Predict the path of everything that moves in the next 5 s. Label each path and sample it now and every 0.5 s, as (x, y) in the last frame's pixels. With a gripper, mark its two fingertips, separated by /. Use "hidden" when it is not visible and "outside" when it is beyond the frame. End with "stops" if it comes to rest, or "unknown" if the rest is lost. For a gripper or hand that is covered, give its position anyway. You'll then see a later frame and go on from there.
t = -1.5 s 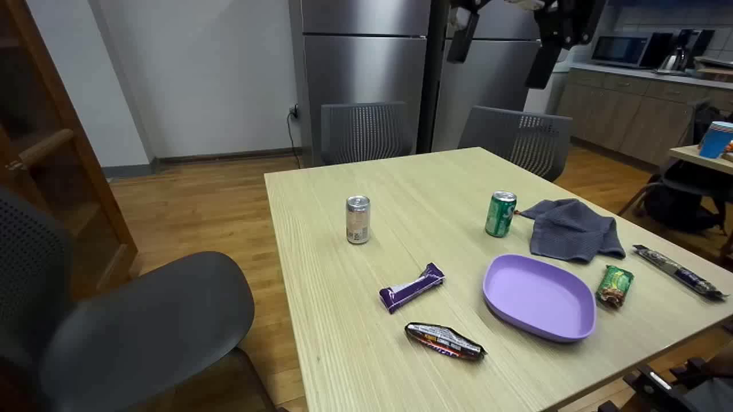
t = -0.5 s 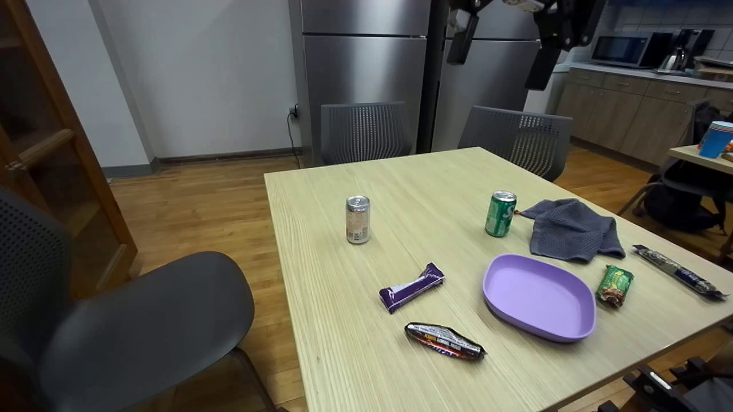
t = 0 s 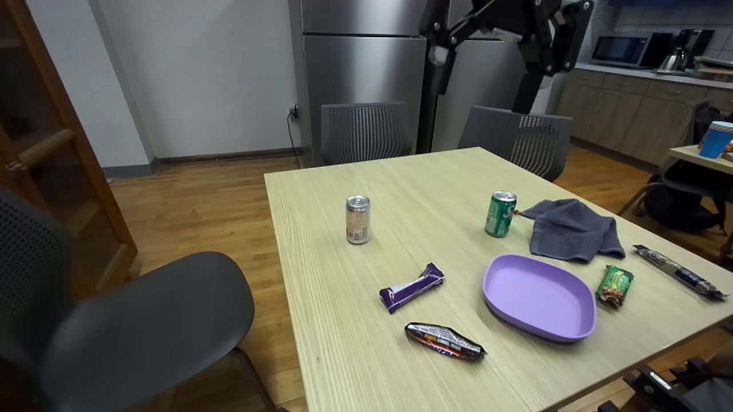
gripper: (515, 111)/(442, 95) (499, 132)/(426, 122) (484, 156)/(416, 146) (470, 179)/(407, 168) (463, 204)/(404, 192) (458, 229)/(403, 217) (457, 245)/(406, 231) (454, 248)/(404, 235) (454, 249)/(404, 236) (452, 253)/(404, 238) (441, 264)/(398, 245)

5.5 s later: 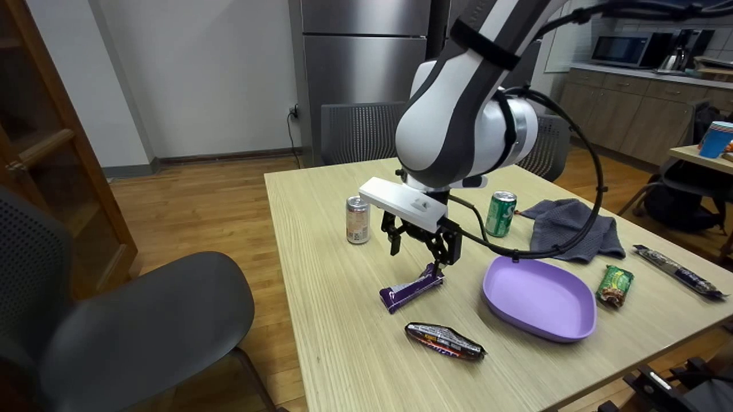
purple snack bar: (412, 287) (412, 287) (412, 287) (412, 287) (410, 285) (411, 278) (418, 259) (439, 255) (474, 256) (499, 261) (512, 269)
gripper: (435, 274)/(395, 254) (433, 284)/(394, 265) (432, 291)/(394, 272) (428, 294)/(395, 278) (416, 291)/(405, 285) (415, 280)/(409, 277) (423, 262)/(417, 259) (444, 257)/(437, 255) (480, 256)/(473, 254) (505, 262)/(497, 260) (518, 269)/(510, 268)

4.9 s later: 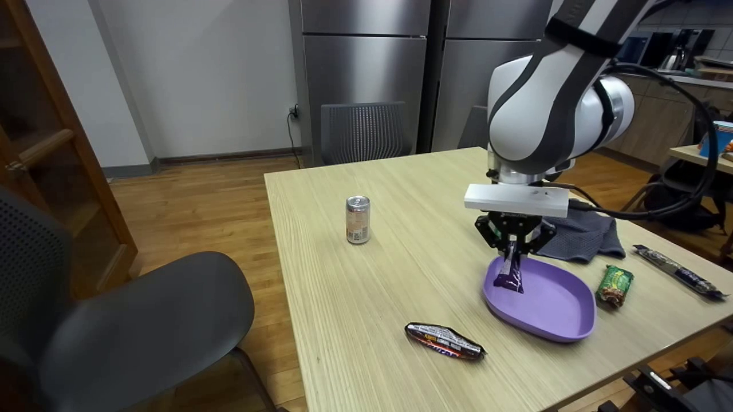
purple snack bar: (511, 268) (519, 276) (523, 285) (519, 285) (512, 283) (506, 287) stops
gripper: (516, 268)/(508, 267) (525, 275)/(517, 274) (529, 284)/(521, 284) (525, 285)/(517, 284) (517, 283)/(510, 283) (520, 283)/(501, 282) (532, 272)/(487, 271) (540, 262)/(492, 260) (557, 259)/(507, 257) (587, 265)/(534, 261) (613, 267)/(558, 261)

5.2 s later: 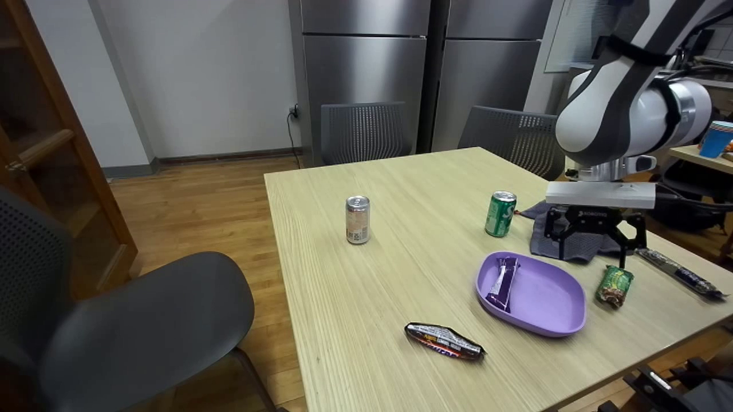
gripper: (619, 265)/(564, 259) (631, 266)/(576, 259) (631, 269)/(576, 262) (633, 272)/(578, 264) (642, 275)/(587, 266) (643, 281)/(589, 268) (643, 286)/(589, 272) (643, 289)/(589, 273) (639, 290)/(590, 276) (624, 290)/(603, 284) (624, 289)/(604, 283)

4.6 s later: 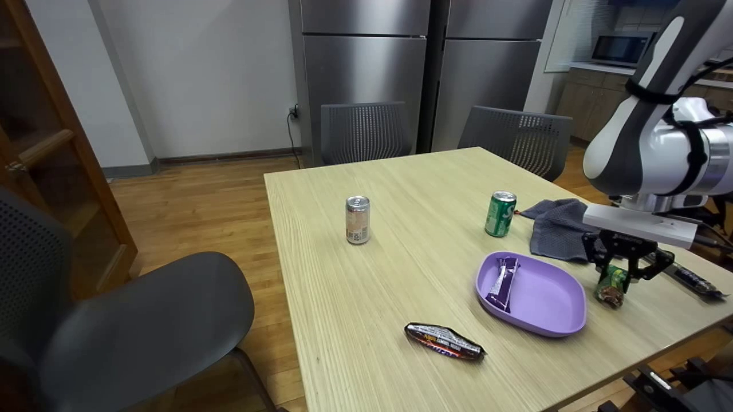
purple snack bar: (503, 283) (503, 283) (503, 283) (503, 283) (503, 283) (503, 283) (503, 283) (503, 283) (500, 281) (494, 279) (488, 277)
green snack packet: (613, 286) (614, 283) (610, 269) (601, 252) (577, 255) (555, 265) (542, 274) (536, 281) (528, 283) (517, 283) (510, 284)
gripper: (623, 290)/(604, 284) (625, 288)/(605, 282) (620, 275)/(601, 269) (606, 260)/(587, 255) (584, 258)/(565, 253) (562, 268)/(543, 264) (548, 275)/(528, 272) (545, 284)/(525, 281) (534, 285)/(515, 282) (523, 284)/(505, 281) (522, 283)/(498, 279)

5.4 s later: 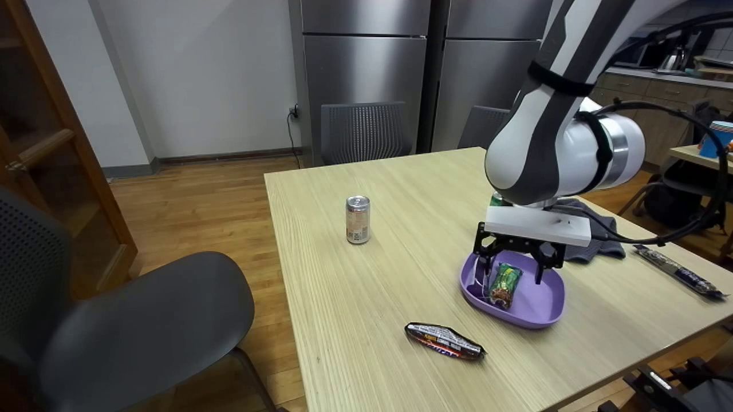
gripper: (534, 280)/(489, 273) (541, 278)/(492, 271) (554, 280)/(503, 272) (562, 279)/(508, 272) (556, 283)/(500, 280) (535, 292)/(479, 296) (517, 300)/(464, 313) (509, 299)/(458, 317) (509, 298)/(458, 317) (504, 299)/(454, 318) (482, 302)/(438, 327)

